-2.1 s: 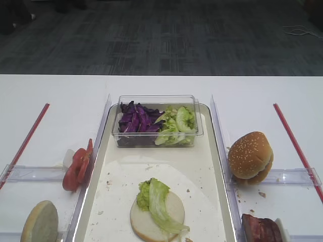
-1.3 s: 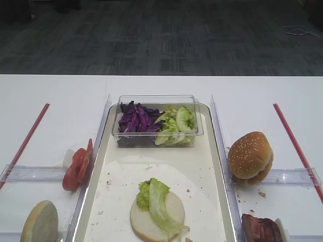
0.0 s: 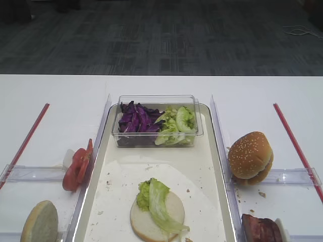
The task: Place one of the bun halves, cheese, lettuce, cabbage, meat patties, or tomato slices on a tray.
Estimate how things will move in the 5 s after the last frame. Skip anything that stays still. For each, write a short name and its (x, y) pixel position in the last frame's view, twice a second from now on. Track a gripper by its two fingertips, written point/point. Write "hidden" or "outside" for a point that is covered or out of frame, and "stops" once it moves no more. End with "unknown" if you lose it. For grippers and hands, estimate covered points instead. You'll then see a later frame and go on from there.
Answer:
robot's left gripper: outside outside outside outside outside outside/(12, 105) (8, 88)/(30, 87) (14, 89)/(35, 88) (14, 109)/(37, 108) (33, 131)/(56, 131) (72, 133)/(95, 133)

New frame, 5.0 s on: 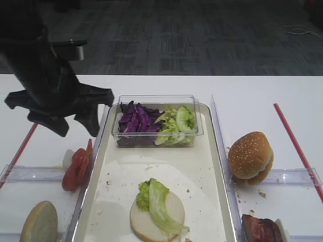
red tomato slice: (85, 161) (85, 161) (85, 161) (85, 161) (84, 161) (82, 157) (74, 143) (59, 154) (55, 169) (60, 182) (99, 176)
robot's left gripper: (72, 133)/(95, 133) (82, 150)/(104, 151) (86, 155)/(103, 156) (81, 158)/(96, 160) (83, 159)/(91, 160) (83, 155)/(84, 155) (74, 133)/(74, 133) (58, 146)/(59, 146) (48, 169)/(48, 169) (54, 179)/(54, 179) (95, 172)/(95, 172)

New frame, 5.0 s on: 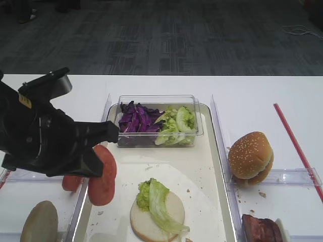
red tomato slice: (102, 175) (156, 179) (160, 193) (163, 206) (164, 214) (162, 214) stops
robot's left gripper: (98, 173)/(98, 173) (155, 173)/(155, 173) (158, 190)/(158, 190) (159, 205)/(159, 205) (158, 213)/(158, 213) (153, 217)/(167, 210) (149, 205)/(166, 196) (141, 189)/(157, 181) (127, 175)/(147, 171) (105, 153)/(125, 153) (80, 136)/(91, 137)

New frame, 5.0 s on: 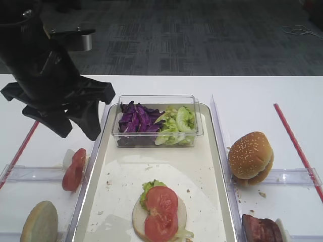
robot's left gripper: (73, 135)/(95, 137) (63, 133)/(85, 136) (23, 119)/(45, 122) outside/(14, 117) outside outside outside outside outside outside outside

